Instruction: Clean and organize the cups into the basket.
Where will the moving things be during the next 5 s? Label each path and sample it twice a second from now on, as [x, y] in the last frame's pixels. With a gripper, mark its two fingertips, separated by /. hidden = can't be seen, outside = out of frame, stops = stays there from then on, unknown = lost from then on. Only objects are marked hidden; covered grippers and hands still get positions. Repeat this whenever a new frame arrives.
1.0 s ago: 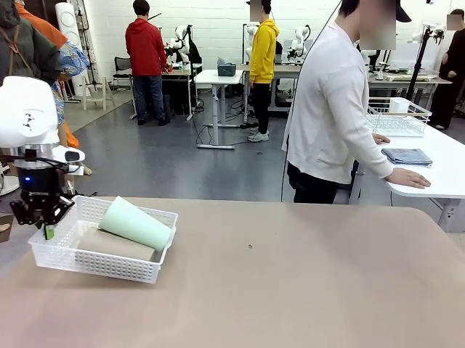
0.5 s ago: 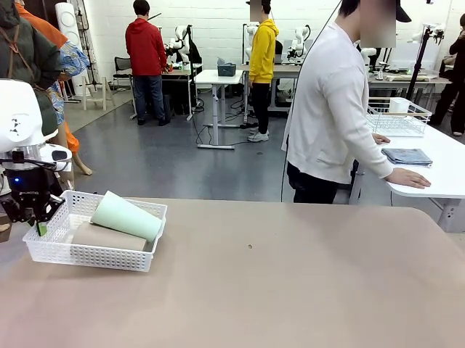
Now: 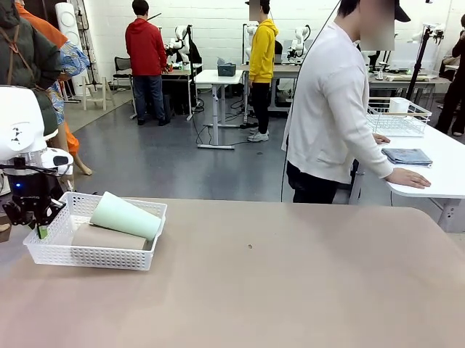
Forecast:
robot's left gripper: [41, 237]/[39, 237] [41, 244]/[37, 244] [46, 245]/[30, 244] [52, 239]/[20, 237] [59, 230]/[21, 227] [86, 185]/[42, 184] [90, 194]/[46, 195] [90, 187]/[45, 188] [65, 172]/[25, 184] [7, 118]/outside outside

